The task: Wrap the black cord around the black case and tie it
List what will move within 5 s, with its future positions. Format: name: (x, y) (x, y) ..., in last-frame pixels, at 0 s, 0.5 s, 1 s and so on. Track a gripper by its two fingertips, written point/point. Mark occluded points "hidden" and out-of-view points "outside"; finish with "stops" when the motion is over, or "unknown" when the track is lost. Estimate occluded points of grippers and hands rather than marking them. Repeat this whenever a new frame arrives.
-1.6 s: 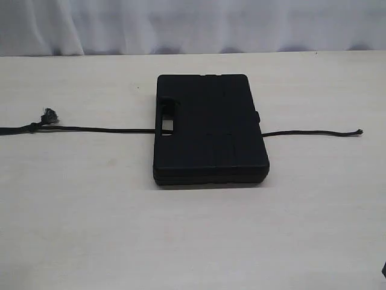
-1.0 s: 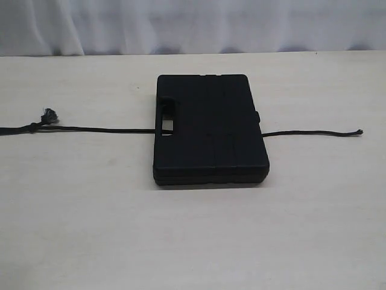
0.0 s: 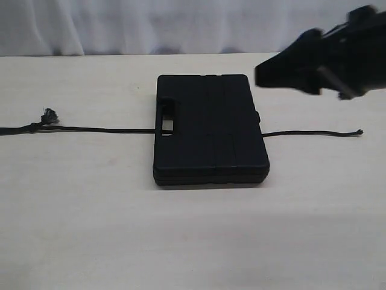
black plastic case: (209, 129) (209, 129) (209, 129) (209, 129) (209, 129) (209, 127) (208, 124) (200, 120) (178, 120) (180, 116) (188, 113)
black cord with knotted loop: (169, 131) (169, 131) (169, 131) (169, 131) (170, 131) (170, 132) (168, 133) (155, 137) (152, 138) stops
robot's right gripper: (245, 80)/(273, 79) (136, 82)/(167, 69) (115, 109)/(144, 98) (133, 126)/(159, 116) (142, 134)/(163, 126) (151, 132)/(160, 129) (149, 124)/(157, 121) (147, 86)/(158, 85) (139, 68)/(150, 71) (169, 65)/(179, 66) (172, 64)/(193, 66)

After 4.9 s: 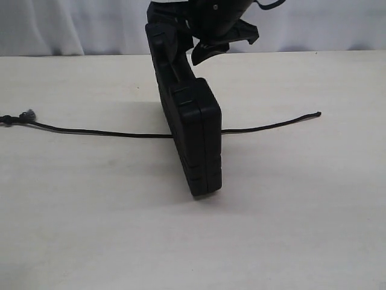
black plastic case: (188, 113) (188, 112) (188, 110) (187, 109) (191, 110) (196, 109) (195, 109) (197, 109) stops
robot's right gripper: (168, 64)/(190, 67) (173, 63)/(199, 65) (175, 60)/(201, 63) (180, 59)/(206, 61) (181, 62)/(208, 64) (190, 63)/(217, 64) (189, 63)/(215, 64) (189, 63)/(214, 64) (197, 63)/(206, 63) stops

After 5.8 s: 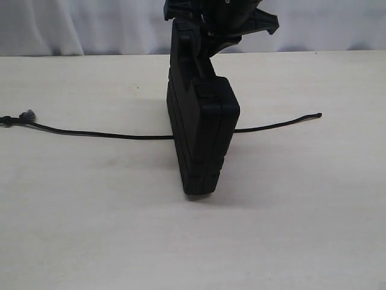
robot's left gripper: outside outside (187, 92)/(187, 92) (225, 103)/(225, 103) (214, 103)/(214, 103) (212, 103)/(212, 103) (201, 116)/(201, 116) (200, 120)/(200, 120) (197, 106)/(197, 106) (211, 92)/(211, 92) (213, 92)/(213, 92)
robot's right gripper: (195, 62)/(203, 62) (193, 59)/(202, 60) (193, 59)/(201, 60) (193, 59)/(201, 59) (193, 59)/(201, 59) (193, 58)/(201, 59) (185, 56)/(206, 57) (179, 58)/(204, 56) (175, 60)/(199, 57) stops

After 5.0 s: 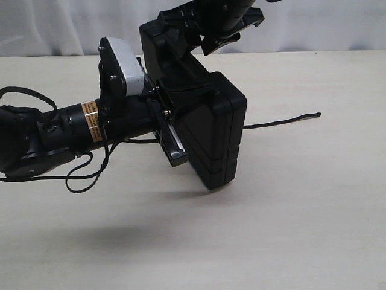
black plastic case: (195, 106) (196, 105) (201, 102) (204, 103) (203, 104) (203, 105) (203, 106) (201, 107) (197, 108) stops
robot's left gripper: (213, 92)/(213, 92) (212, 91)/(212, 91) (208, 103)/(208, 103) (207, 105)/(207, 105) (207, 105)/(207, 105) (206, 104)/(206, 104) (206, 103)/(206, 103) (207, 105)/(207, 105) (198, 98)/(198, 98) (130, 40)/(131, 40) (28, 21)/(28, 21)
robot's right gripper: (175, 60)/(199, 57) (170, 57)/(202, 52) (164, 44)/(196, 40) (171, 67)/(196, 62) (179, 63)/(192, 60) (187, 60)/(202, 61) (188, 60)/(203, 61) (184, 61)/(199, 63) (182, 61)/(196, 64) (175, 62)/(189, 65) (174, 62)/(189, 66)

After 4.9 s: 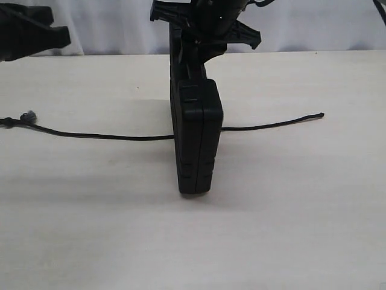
black cord with knotted loop: (152, 138) (152, 138) (152, 138) (152, 138) (152, 138) (152, 138) (152, 138) (151, 134) (153, 133) (160, 137) (160, 137)
robot's left gripper: (45, 15)/(46, 15) (10, 78)/(12, 79) outside/(11, 134) (14, 123)/(19, 142) (20, 143)/(21, 145) outside/(10, 120) (5, 105)/(19, 122) (11, 121)/(16, 128) (71, 149)/(84, 146) (77, 122)/(93, 119) (82, 139)/(78, 155)

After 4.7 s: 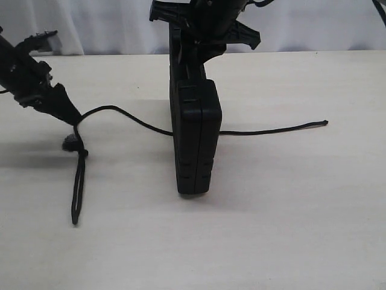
black cord with knotted loop: (160, 137) (160, 137) (163, 137) (166, 137) (175, 136) (175, 137) (175, 137) (175, 136) (173, 129) (169, 118) (168, 115)
robot's left gripper: (69, 118)/(80, 124) (82, 134)/(73, 152) (84, 140)/(70, 157) (97, 149)/(88, 164) (116, 141)/(117, 147) (110, 148)/(112, 167) (104, 142)/(101, 162) (101, 157)/(101, 158) (100, 124)/(101, 126) (89, 104)/(90, 105) (85, 76)/(85, 77)

